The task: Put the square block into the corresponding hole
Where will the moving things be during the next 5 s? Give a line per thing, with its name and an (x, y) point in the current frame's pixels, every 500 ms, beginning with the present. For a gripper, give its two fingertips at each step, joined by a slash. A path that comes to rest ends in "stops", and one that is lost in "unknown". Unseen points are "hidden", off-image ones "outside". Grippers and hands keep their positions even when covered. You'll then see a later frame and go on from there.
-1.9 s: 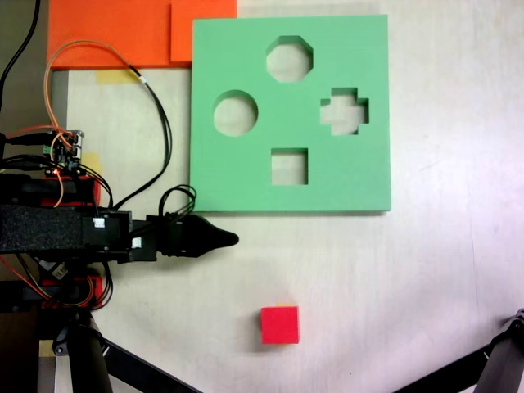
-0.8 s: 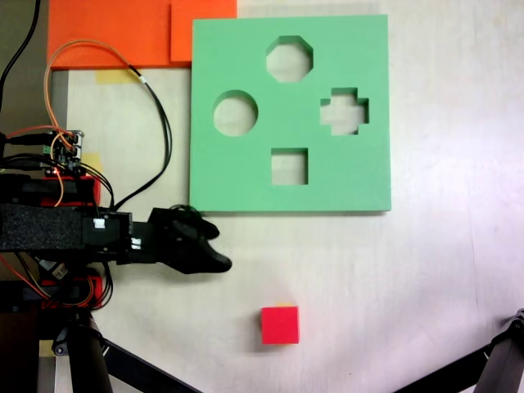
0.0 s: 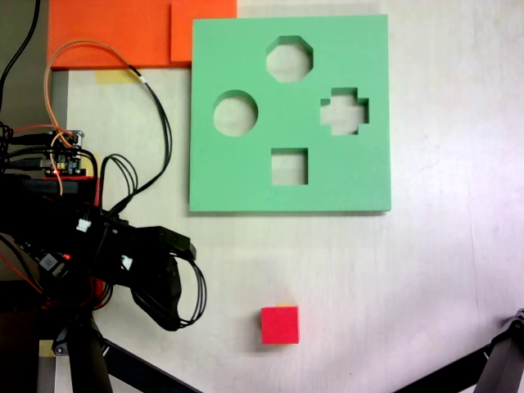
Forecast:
red square block: (280, 325) (280, 325) (280, 325) (280, 325) (280, 325) (280, 325) (280, 325) (280, 325) (281, 323) (279, 328) (275, 338)
black robot gripper: (193, 257)/(174, 329) (222, 277)/(208, 359) (248, 279)/(242, 362) (267, 285)/(265, 368) (276, 294)/(273, 378) (279, 298)/(275, 382) (281, 299)/(277, 383) (282, 301)/(280, 371) (282, 302)/(280, 352) (279, 308)/(277, 351) (276, 316)/(273, 360)

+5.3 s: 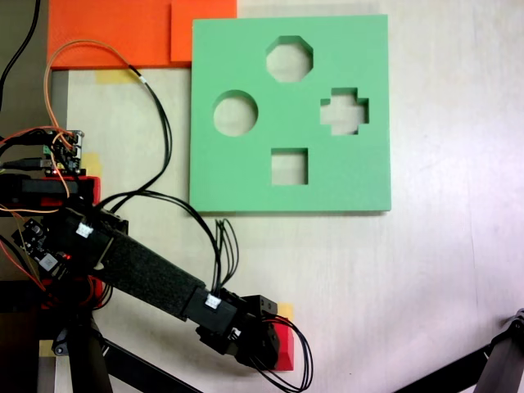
red square block: (273, 343) (267, 316) (277, 258) (277, 189) (270, 163) (275, 168) (283, 167) (288, 163) (289, 162) (293, 160) (296, 156)
black robot gripper: (274, 320)/(270, 364) (264, 290)/(260, 338) (274, 231)/(268, 282) (272, 164)/(270, 215) (266, 140)/(265, 188) (271, 144)/(270, 191) (279, 143)/(278, 190) (284, 140)/(283, 187) (287, 139)/(286, 186) (292, 137)/(290, 183) (295, 134)/(293, 180)

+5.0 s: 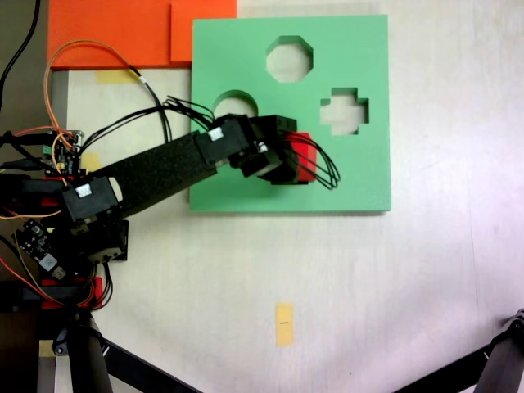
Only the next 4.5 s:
red square block: (296, 156) (288, 159) (288, 160) (288, 160) (288, 161) stops
black robot gripper: (295, 134)/(293, 180) (283, 135)/(279, 181) (281, 136)/(277, 181) (282, 137)/(279, 182) (284, 138)/(281, 183) (287, 141)/(285, 184) (292, 144)/(286, 197) (292, 142)/(280, 214) (283, 172)/(275, 222) (269, 226)/(273, 225)

